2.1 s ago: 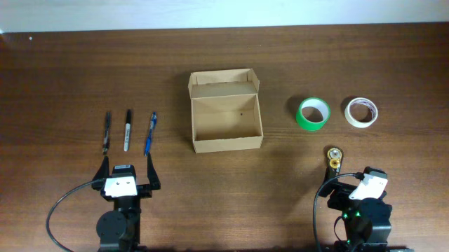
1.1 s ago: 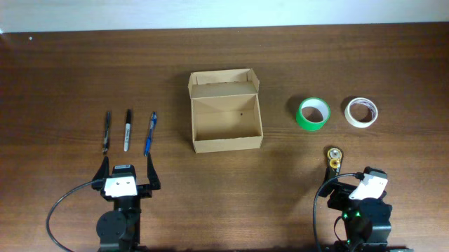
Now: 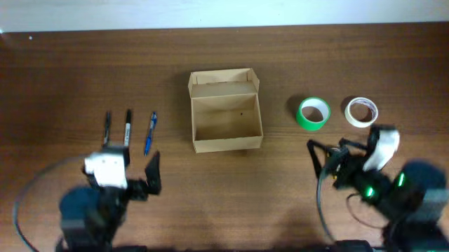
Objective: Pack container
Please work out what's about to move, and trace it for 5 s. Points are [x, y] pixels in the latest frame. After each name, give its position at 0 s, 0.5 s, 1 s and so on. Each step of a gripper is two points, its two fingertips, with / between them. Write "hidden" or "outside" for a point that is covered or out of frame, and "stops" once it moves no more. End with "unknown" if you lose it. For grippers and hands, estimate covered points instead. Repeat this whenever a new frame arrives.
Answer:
green tape roll: [313, 114] [313, 114] [313, 114] [313, 114] [312, 113] [298, 103] [241, 84] [217, 114] [209, 119] [207, 122] [207, 123]
robot's left gripper: [118, 152]/[159, 156] [109, 100]/[148, 103] [114, 110]/[149, 112] stops
robot's right gripper: [310, 145]/[338, 143] [323, 81]/[355, 85] [327, 91]/[357, 97] [320, 103]/[342, 108] [317, 119]/[330, 122] [325, 103]/[326, 103] [247, 79]/[247, 79] [225, 109]/[225, 109] [220, 113]/[220, 113] [220, 116]/[224, 113] [254, 57]/[265, 51]

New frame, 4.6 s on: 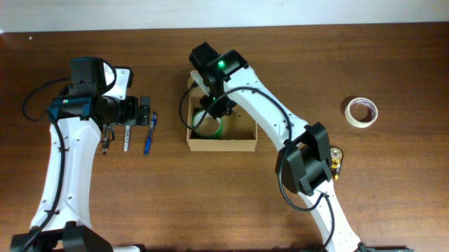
white tape roll: [361, 112] [361, 112] [361, 112] [361, 112] [359, 115] [355, 98] [326, 65] [222, 101] [207, 127] [204, 120] [206, 109]
robot's right gripper: [219, 112]/[223, 108] [296, 37]/[319, 32] [393, 81]/[410, 92] [365, 114]/[380, 125] [364, 122]/[375, 130] [365, 131]/[365, 132] [343, 50]/[343, 50] [227, 99]/[228, 99] [218, 118]/[219, 117] [216, 115]/[217, 114] [210, 95]/[210, 95]

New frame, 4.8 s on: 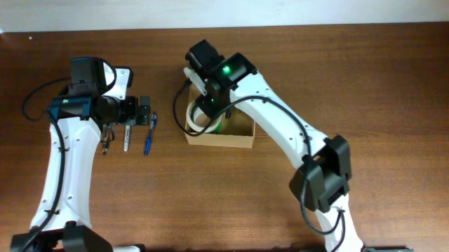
white tape roll: [204, 117] [209, 96] [209, 104] [209, 109] [209, 113] stops
robot's right gripper: [215, 107]/[215, 107] [220, 87]/[220, 86] [221, 97]/[221, 97] [221, 107]/[221, 106] [221, 112]/[226, 109] [259, 47]/[267, 43] [368, 90]/[378, 93] [363, 99]/[376, 101] [341, 148]/[359, 150] [332, 156]/[348, 160] [328, 156]/[344, 161]

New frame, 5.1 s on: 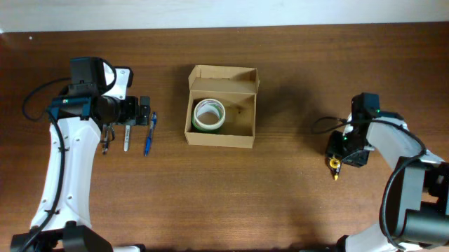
yellow correction tape dispenser: [335, 162] [335, 161] [335, 162] [337, 114] [278, 67] [215, 96] [221, 103] [230, 104] [239, 110] [240, 113] [232, 124]
robot's right gripper: [328, 155]/[343, 161] [329, 160]/[342, 165] [330, 162]/[340, 165] [345, 110]/[354, 112] [271, 75]/[280, 71] [217, 104]/[222, 97] [217, 109]/[223, 105] [229, 103]/[236, 104] [241, 109]/[247, 110] [241, 115]/[246, 117] [228, 99]/[243, 101]

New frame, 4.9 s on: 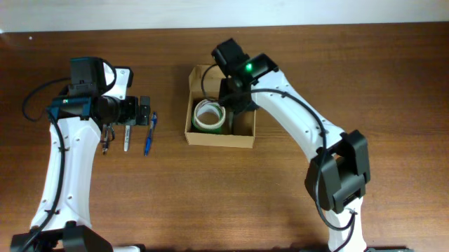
dark pen: [107, 132] [107, 132] [107, 132] [107, 132] [107, 132] [107, 132] [107, 132] [122, 96] hidden hidden [224, 122]
robot's left gripper: [113, 110]/[149, 112] [113, 110]/[149, 112] [114, 106]/[149, 108] [92, 94]/[131, 93] [92, 136]/[120, 131] [94, 135]/[119, 133] [107, 137]/[107, 137] [107, 115]/[108, 115] [213, 76]/[213, 76] [224, 112]/[224, 112] [220, 122]/[220, 122]
robot's right gripper: [228, 102]/[243, 104] [238, 76]/[254, 75] [371, 14]/[398, 21] [389, 61]/[423, 83] [377, 76]/[410, 97] stops

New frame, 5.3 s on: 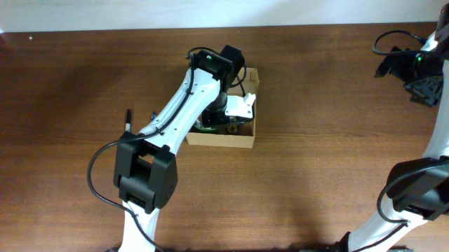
robot's left gripper: [216, 125]/[216, 125] [217, 129]/[217, 130] [215, 117]/[217, 126] [92, 51]/[109, 59] [111, 129]/[130, 129] [116, 125]/[133, 126] [123, 133]/[137, 133] [131, 135]/[131, 135] [130, 87]/[130, 88] [208, 95]/[208, 95] [211, 118]/[211, 118]

